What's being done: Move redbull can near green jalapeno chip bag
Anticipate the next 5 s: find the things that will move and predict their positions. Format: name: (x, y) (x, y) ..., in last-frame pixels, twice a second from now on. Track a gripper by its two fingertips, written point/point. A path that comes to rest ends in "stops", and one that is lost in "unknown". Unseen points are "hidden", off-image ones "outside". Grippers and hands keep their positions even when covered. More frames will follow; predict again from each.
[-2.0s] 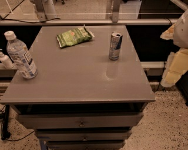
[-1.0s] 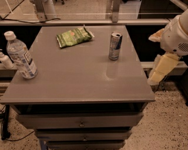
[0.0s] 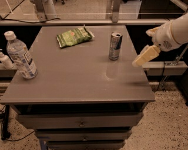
Red Bull can: (115, 46) (115, 46) (115, 46) (115, 46) (115, 46) (115, 45) (115, 42) (113, 42) (111, 43) (106, 37) (100, 32)
robot gripper with yellow fingers: (134, 64)/(147, 32) (126, 60)/(141, 35) (118, 59)/(133, 40) (111, 58)/(124, 42) (105, 53)/(115, 40) (104, 47)/(109, 38) (104, 44)/(108, 36) (102, 44)/(106, 36) (100, 44)/(104, 37) (95, 39)/(99, 32) (89, 33)/(93, 27)

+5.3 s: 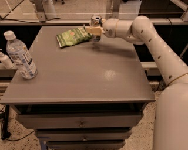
Red Bull can: (96, 28) (92, 28) (89, 30) (87, 31) (87, 32) (89, 33) (89, 33) (84, 42) (82, 45) stops
robot gripper with yellow fingers: (85, 29)/(90, 23) (82, 29)/(86, 23) (78, 30)/(83, 24) (77, 31)/(82, 25) (77, 32)/(81, 26) (79, 32)/(83, 27) (79, 33)/(84, 27) (78, 39)/(86, 28) (79, 41)/(88, 28) (89, 36)/(102, 21) (104, 29)/(119, 10)

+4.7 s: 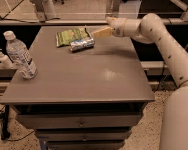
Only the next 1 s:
robot gripper with yellow fingers: (92, 35)/(106, 19) (110, 24)/(125, 7) (129, 11)/(144, 0)

